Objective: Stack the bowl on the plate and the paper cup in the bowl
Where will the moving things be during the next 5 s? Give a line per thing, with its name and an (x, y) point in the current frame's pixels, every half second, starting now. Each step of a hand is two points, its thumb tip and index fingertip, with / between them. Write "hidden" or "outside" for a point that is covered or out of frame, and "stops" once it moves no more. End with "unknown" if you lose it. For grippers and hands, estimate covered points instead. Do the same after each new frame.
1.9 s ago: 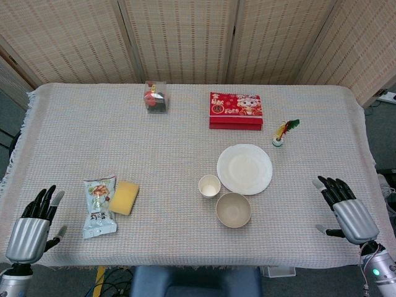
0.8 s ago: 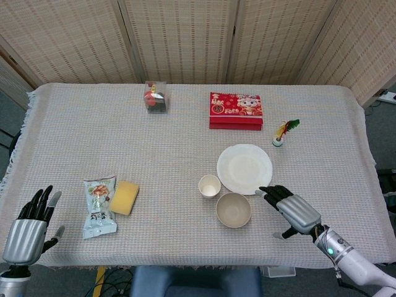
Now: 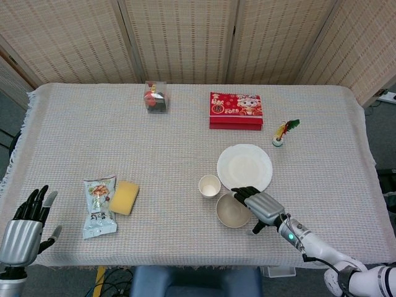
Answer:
beige bowl: (233, 210) (233, 210) (233, 209) (246, 196) (261, 176) (260, 168) (255, 167) stops
left robot hand: (61, 226)/(56, 191) (59, 226)/(54, 191) (58, 226)/(53, 191) (60, 227)/(56, 192) (63, 226)/(59, 191) (62, 226)/(58, 191) (60, 225)/(55, 191) (60, 225)/(56, 191) (62, 225)/(58, 191) (61, 225)/(56, 190) (53, 225)/(45, 190)
right robot hand: (246, 232)/(228, 192) (247, 228)/(225, 189) (241, 227)/(223, 188) (251, 215)/(237, 174) (264, 195)/(255, 154) (262, 185)/(255, 146) (257, 184)/(250, 145) (256, 184)/(250, 145) (259, 186)/(251, 143) (236, 200)/(220, 158) (211, 207)/(196, 168)

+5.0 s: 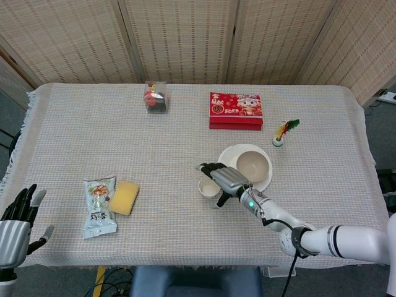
white paper cup: (209, 187) (209, 187) (209, 187) (211, 180) (232, 163) (259, 159) (264, 162) (258, 165) (255, 165) stops
right robot hand: (211, 207)/(196, 168) (212, 205)/(197, 174) (212, 200)/(200, 174) (213, 193)/(204, 168) (235, 176)/(227, 150) (260, 172)/(253, 146) (265, 174)/(259, 149) (259, 176)/(253, 152) (256, 177)/(250, 153) (258, 180)/(249, 146) (275, 188)/(267, 144)

